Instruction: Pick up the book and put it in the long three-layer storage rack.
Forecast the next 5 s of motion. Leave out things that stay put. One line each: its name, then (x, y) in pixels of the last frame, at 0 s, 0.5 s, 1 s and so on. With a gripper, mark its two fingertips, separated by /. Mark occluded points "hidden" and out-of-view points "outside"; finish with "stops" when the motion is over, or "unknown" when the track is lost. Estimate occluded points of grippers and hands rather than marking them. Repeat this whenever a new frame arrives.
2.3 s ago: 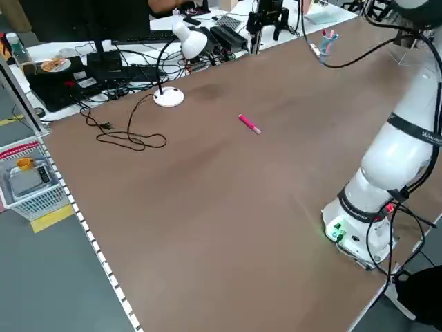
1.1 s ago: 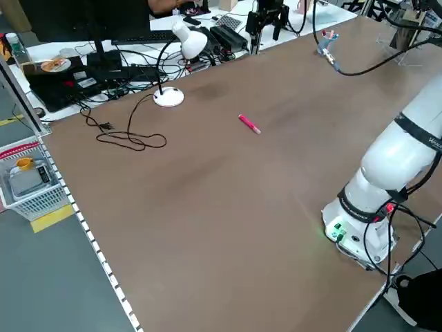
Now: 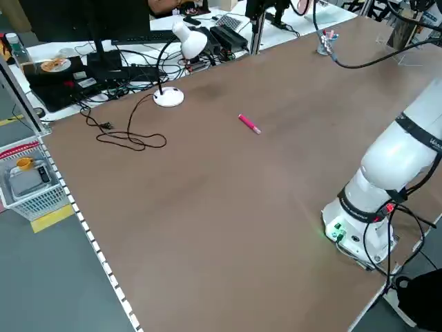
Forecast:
black two-finger gripper: (255, 33)/(278, 28) (252, 31)/(275, 26) (250, 30)/(273, 25) (248, 30)/(271, 25) (247, 30)/(270, 24) (247, 30)/(270, 24) (246, 29)/(270, 23) (246, 28)/(270, 22) (246, 27)/(269, 21) (245, 26)/(269, 20) (242, 25)/(266, 19)

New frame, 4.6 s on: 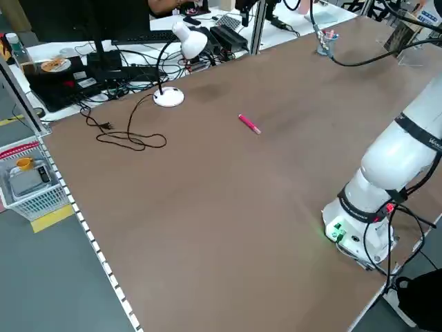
black two-finger gripper: (245, 26)/(269, 20) (241, 25)/(265, 19) (237, 24)/(261, 18) (236, 23)/(260, 16) (236, 21)/(260, 15) stops

